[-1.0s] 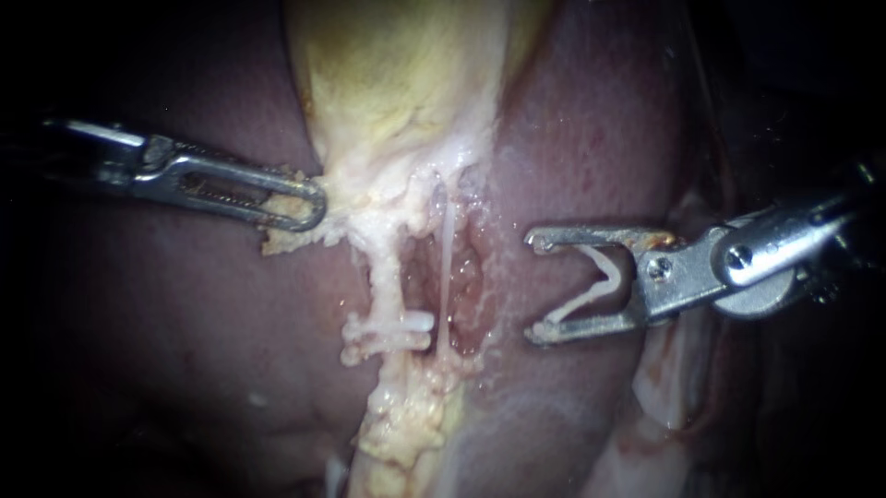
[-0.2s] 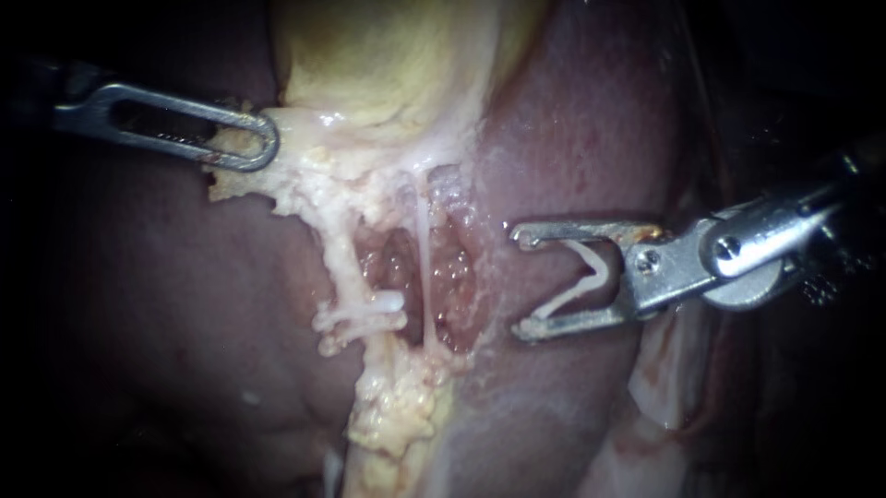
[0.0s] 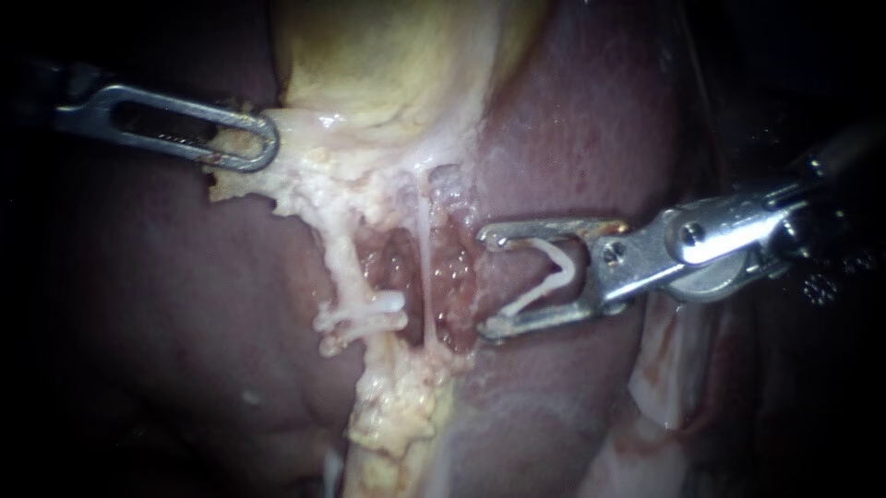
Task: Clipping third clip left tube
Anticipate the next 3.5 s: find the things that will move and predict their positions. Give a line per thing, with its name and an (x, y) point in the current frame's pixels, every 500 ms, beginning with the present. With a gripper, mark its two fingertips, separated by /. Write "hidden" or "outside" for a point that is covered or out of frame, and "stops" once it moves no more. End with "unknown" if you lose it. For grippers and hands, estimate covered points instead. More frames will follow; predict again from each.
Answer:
white surgical clip: (533, 277) (461, 263) (440, 289) (423, 288) (364, 293) (335, 289) (349, 273) (357, 263)
right gripper: (480, 234)/(482, 331) (415, 227)/(407, 311) (396, 259)/(395, 331) (377, 260)/(378, 334) (321, 266)/(313, 345) (277, 264)/(284, 332) (289, 248)/(292, 309) (296, 238)/(296, 296)

